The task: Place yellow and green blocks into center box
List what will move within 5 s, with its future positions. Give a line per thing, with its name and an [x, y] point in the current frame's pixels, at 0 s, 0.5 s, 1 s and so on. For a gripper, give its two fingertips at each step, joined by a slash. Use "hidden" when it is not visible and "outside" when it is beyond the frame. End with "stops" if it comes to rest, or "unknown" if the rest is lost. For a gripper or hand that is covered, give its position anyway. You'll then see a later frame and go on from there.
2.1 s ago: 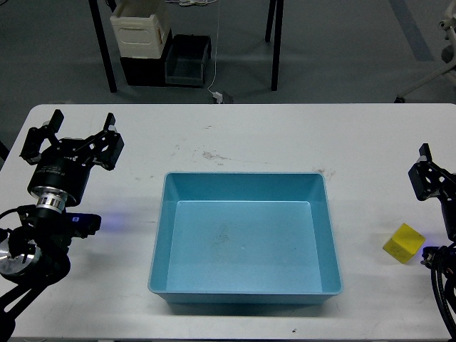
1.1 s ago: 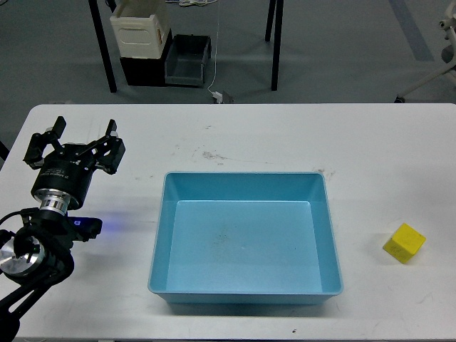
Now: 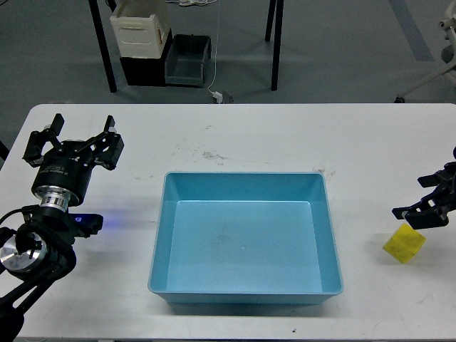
yellow block: [404, 244] [404, 244] [404, 244] [404, 242] [403, 239] [360, 178] [293, 156] [257, 220] [244, 250] stops
robot's left gripper: [66, 115]/[113, 118] [67, 117]/[114, 119] [67, 119]/[114, 121] [60, 116]/[107, 117] [57, 118]/[104, 119] [50, 115]/[97, 116] [23, 103]/[73, 102] [6, 92]/[58, 90] outside/[26, 76] outside outside/[15, 24]
robot's right gripper: [398, 211]/[422, 183] [393, 245]/[412, 213] [398, 255]/[415, 223] [400, 263]/[414, 235] [399, 246]/[403, 239] [378, 137]/[379, 135] [271, 173]/[271, 169] [249, 251]/[248, 220] [250, 255]/[251, 214] [195, 190]/[212, 155] [197, 66]/[219, 64]

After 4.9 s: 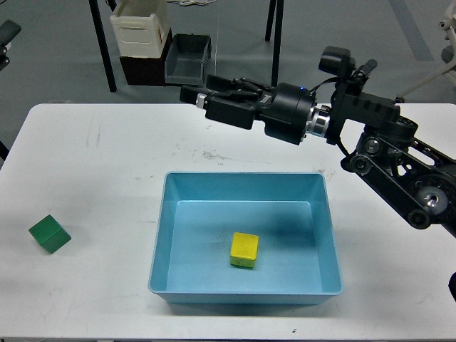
yellow block: [244, 250] [244, 250] [244, 250] [244, 250] [244, 250] [244, 250] [244, 250] [244, 250] [247, 260] [251, 277] [250, 279]
green block: [51, 234] [51, 234] [51, 234] [51, 234] [51, 234] [80, 223] [152, 194] [224, 164] [242, 223] [226, 230] [232, 229]
robot's left gripper: outside/[12, 23] [68, 71]/[44, 72] [54, 205]/[26, 180] [39, 236]/[11, 213] [63, 238]/[38, 217] [55, 233]/[48, 226] [66, 153]/[59, 146] [234, 157]/[230, 145] [249, 217]/[248, 203] [233, 233]/[229, 197] [279, 188]/[260, 156]
robot's right gripper: [183, 90]/[207, 80] [375, 37]/[355, 70] outside/[430, 129] outside/[433, 142] outside/[432, 145] outside/[432, 148] outside/[432, 148] outside/[426, 150] [455, 125]/[426, 153] [452, 126]/[421, 154] [447, 116]/[414, 143]

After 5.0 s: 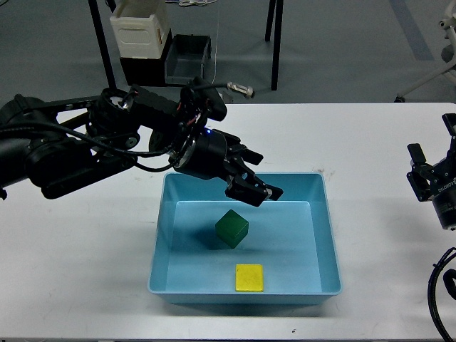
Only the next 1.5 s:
robot's left gripper: [280, 186]/[261, 154] [202, 66]/[212, 97] [90, 99]/[136, 124] [77, 139]/[126, 144]
robot's right gripper: [447, 115]/[413, 142] [448, 98]/[390, 115] [439, 132]/[386, 141] [448, 172]/[399, 170]

